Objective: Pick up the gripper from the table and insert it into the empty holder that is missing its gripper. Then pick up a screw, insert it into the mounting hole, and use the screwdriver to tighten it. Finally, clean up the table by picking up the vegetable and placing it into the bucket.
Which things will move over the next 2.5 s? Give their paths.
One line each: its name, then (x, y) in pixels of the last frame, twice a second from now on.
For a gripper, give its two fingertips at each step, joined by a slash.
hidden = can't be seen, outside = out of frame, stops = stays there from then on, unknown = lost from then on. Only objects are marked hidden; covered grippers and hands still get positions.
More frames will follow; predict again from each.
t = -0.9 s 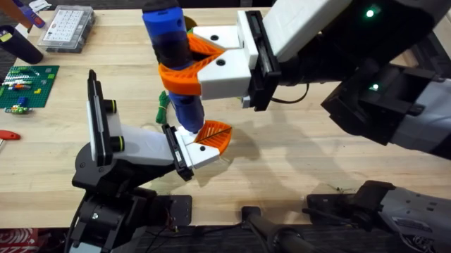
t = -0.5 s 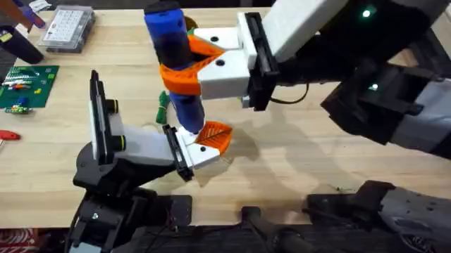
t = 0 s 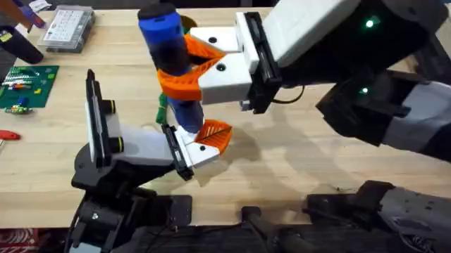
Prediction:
blue and black electric screwdriver: (173, 66) (173, 68) (173, 72) (175, 77) hidden hidden
left gripper: (231, 126)/(232, 129) (232, 129)/(233, 131) (234, 133)/(235, 136) (233, 135)/(235, 137) (215, 115)/(223, 121) (197, 96)/(212, 104)
right gripper: (158, 73)/(162, 41) (159, 76)/(162, 44) (159, 81)/(163, 48) (171, 83)/(174, 52) (217, 71)/(225, 46) (263, 59)/(275, 39)

